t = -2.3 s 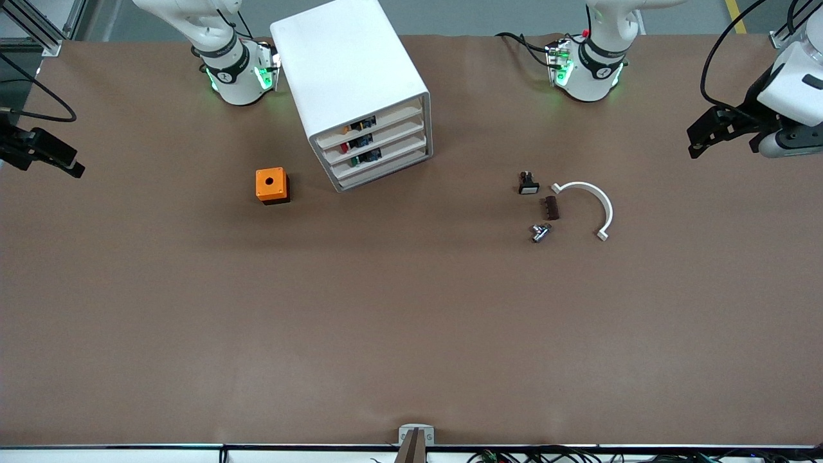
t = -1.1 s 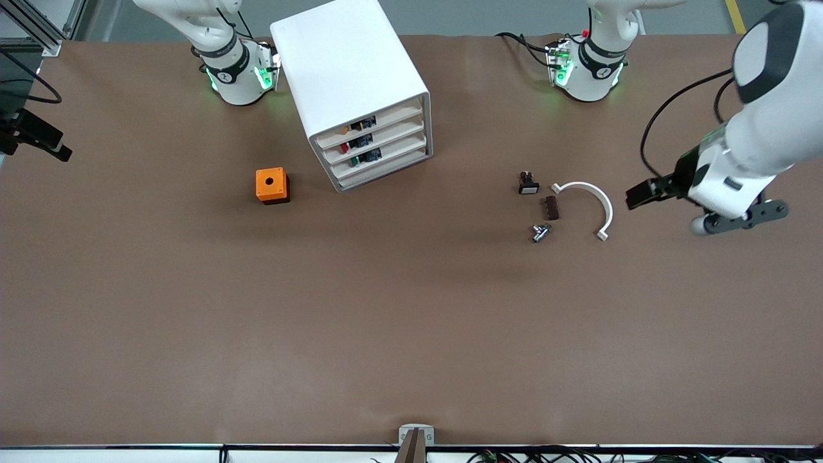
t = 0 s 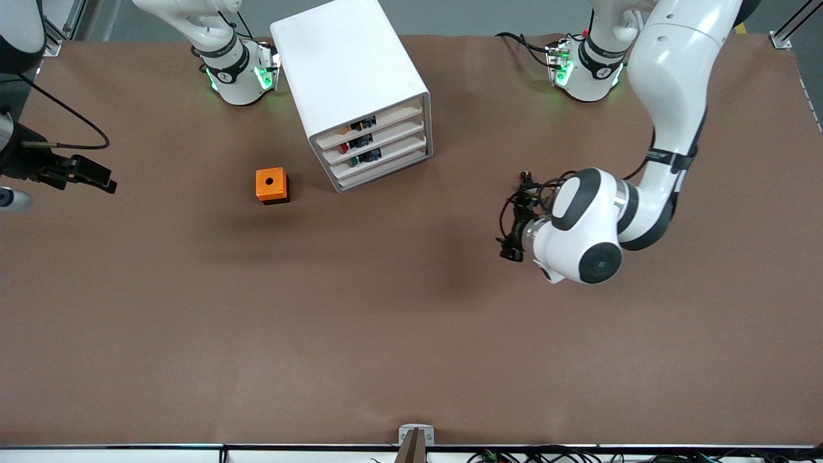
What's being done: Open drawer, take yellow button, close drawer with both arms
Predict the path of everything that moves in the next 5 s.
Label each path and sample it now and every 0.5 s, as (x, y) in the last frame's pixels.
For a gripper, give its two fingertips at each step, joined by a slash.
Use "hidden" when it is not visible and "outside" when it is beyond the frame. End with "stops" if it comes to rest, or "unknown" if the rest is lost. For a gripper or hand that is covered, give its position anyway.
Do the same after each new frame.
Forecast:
white cabinet drawer: (358, 99) (358, 99) (358, 99) (358, 99) (358, 99) (360, 104) (378, 144) (380, 149) stops
yellow push button: (359, 125) (359, 125) (359, 125) (359, 125) (359, 125) (361, 128) (379, 171) (381, 176) stops
robot's left gripper: (499, 237)/(508, 201) (448, 204)/(439, 175) (410, 140)/(407, 118) (408, 126)/(406, 109) (401, 122)/(399, 109) (401, 125)/(400, 121) (423, 171)/(422, 167) (427, 197)/(423, 177) (450, 220)/(444, 192) (493, 242)/(493, 210) (507, 247)/(512, 211)
robot's right gripper: (66, 185)/(112, 188) (85, 198)/(127, 202) (124, 205)/(159, 214) (155, 200)/(185, 219) (176, 198)/(204, 222) (203, 198)/(227, 227) (256, 191)/(278, 223) (330, 168)/(351, 200) (364, 158)/(384, 188) (375, 159)/(394, 188) (381, 173)/(390, 186)

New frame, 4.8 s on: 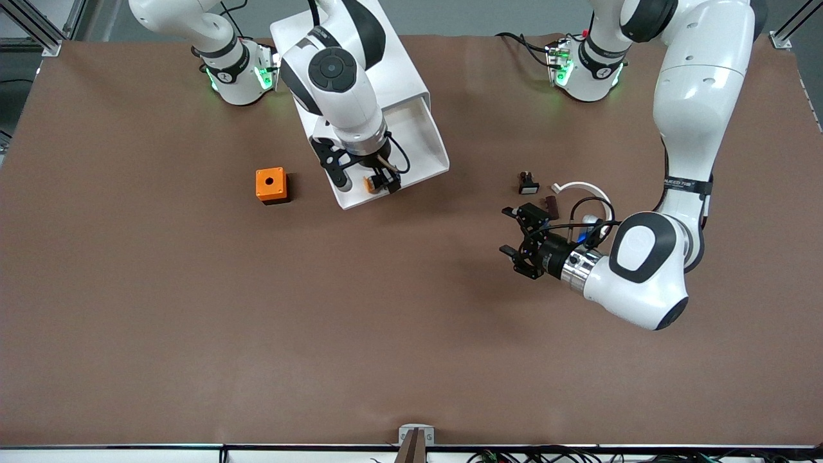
white cabinet drawer: (381, 152) (381, 152) (381, 152) (381, 152) (381, 152) (379, 149) (368, 124) (358, 99) stops
yellow push button: (382, 179) (374, 183) (344, 196) (292, 215) (244, 233) (199, 250) (183, 263) (168, 275) (187, 277) (194, 278) (195, 278)
robot's left gripper: (502, 246)/(504, 210) (512, 248)/(522, 210) (497, 248)/(510, 208) (448, 247)/(465, 212) (417, 230)/(441, 201) (392, 205)/(422, 183) (376, 172)/(407, 154) (367, 153)/(399, 137) (364, 143)/(396, 128) (371, 139)/(404, 123) (418, 186)/(451, 164)
robot's right gripper: (379, 167)/(393, 189) (380, 175)/(389, 187) (345, 185)/(357, 197) (290, 211)/(304, 221) (237, 231)/(252, 238) (194, 244)/(210, 248) (168, 264)/(184, 265) (164, 274)/(179, 274) (183, 277)/(197, 275) (186, 276)/(203, 274) (162, 279)/(196, 276)

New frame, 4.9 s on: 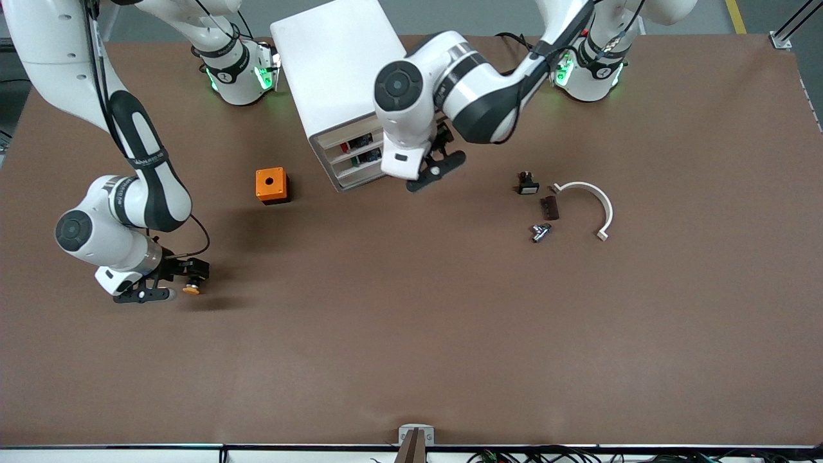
robot's left gripper: (405, 172)/(438, 151) (475, 226)/(507, 198) (564, 255)/(594, 222) (642, 263)/(678, 233) (737, 237)/(784, 214) (771, 182)/outside (752, 158)/(806, 144) (731, 166)/(784, 153) (704, 168)/(757, 159) (707, 162)/(762, 156) unknown
robot's right gripper: (171, 278)/(204, 275) (127, 253)/(165, 252) (70, 212)/(115, 211) (31, 187)/(77, 194) stops

